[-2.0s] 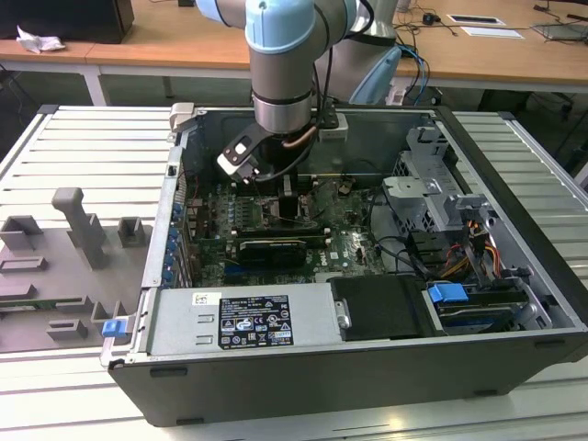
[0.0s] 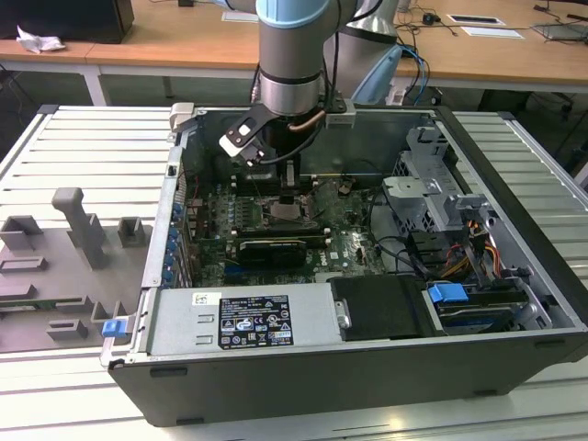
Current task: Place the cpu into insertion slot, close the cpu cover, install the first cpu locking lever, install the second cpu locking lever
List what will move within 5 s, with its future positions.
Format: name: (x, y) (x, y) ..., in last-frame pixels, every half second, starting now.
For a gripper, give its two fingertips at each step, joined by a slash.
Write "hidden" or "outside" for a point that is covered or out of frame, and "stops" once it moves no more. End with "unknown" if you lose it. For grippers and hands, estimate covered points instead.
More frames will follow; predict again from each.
gripper: (287, 205)/(287, 205) (290, 205)/(290, 205) (290, 203)/(290, 203) (290, 197)/(290, 197) (291, 191)/(291, 191) (291, 187)/(291, 186) (292, 182)/(292, 182) (293, 177)/(293, 177) (303, 177)/(303, 176) (314, 177)/(314, 176) (318, 177)/(318, 176)

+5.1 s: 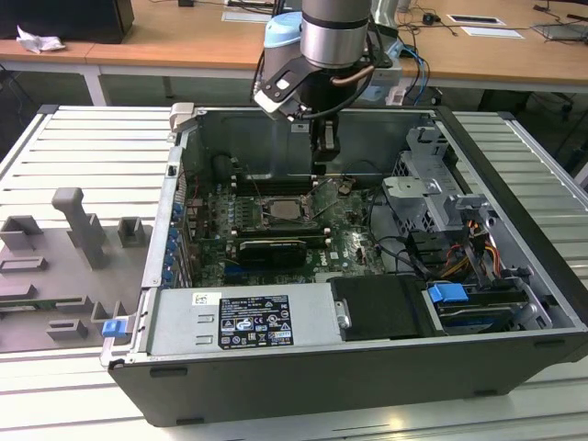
gripper: (318, 177)/(318, 176) (324, 177)/(324, 177) (330, 177)/(330, 177) (336, 182)/(336, 181) (339, 185)/(339, 185) (340, 186)/(340, 186) (343, 188)/(343, 188) (347, 190)/(347, 190) (345, 193)/(345, 193) (340, 193)/(340, 193) (336, 193)/(336, 193)

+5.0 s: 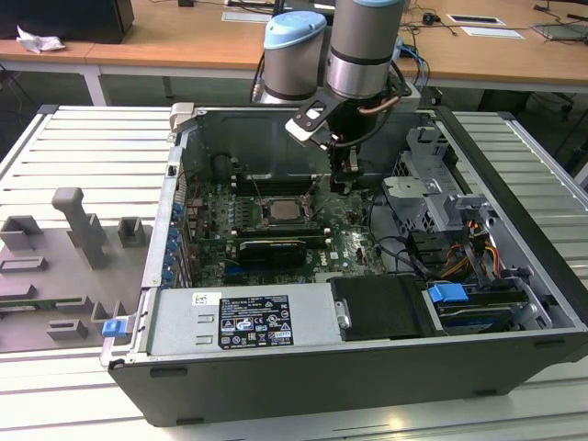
metal CPU socket cover: (318, 198) (315, 197) (313, 196) (310, 196) (308, 196) (304, 196) (298, 199) (289, 206) stops
gripper: (336, 193)/(336, 193) (332, 193)/(332, 193) (328, 193)/(328, 193) (324, 193)/(324, 193) (321, 193)/(321, 193) (319, 193)/(319, 193) (315, 194)/(315, 193) (313, 194)/(312, 193) (310, 194)/(310, 193) stops

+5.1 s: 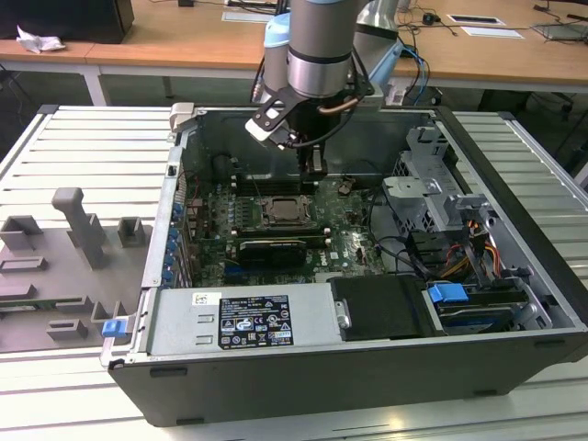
gripper: (306, 194)/(306, 194) (303, 194)/(303, 194) (301, 194)/(301, 194) (299, 195)/(299, 195) (295, 198)/(295, 198) (291, 201)/(291, 201) (287, 203)/(287, 203) stops

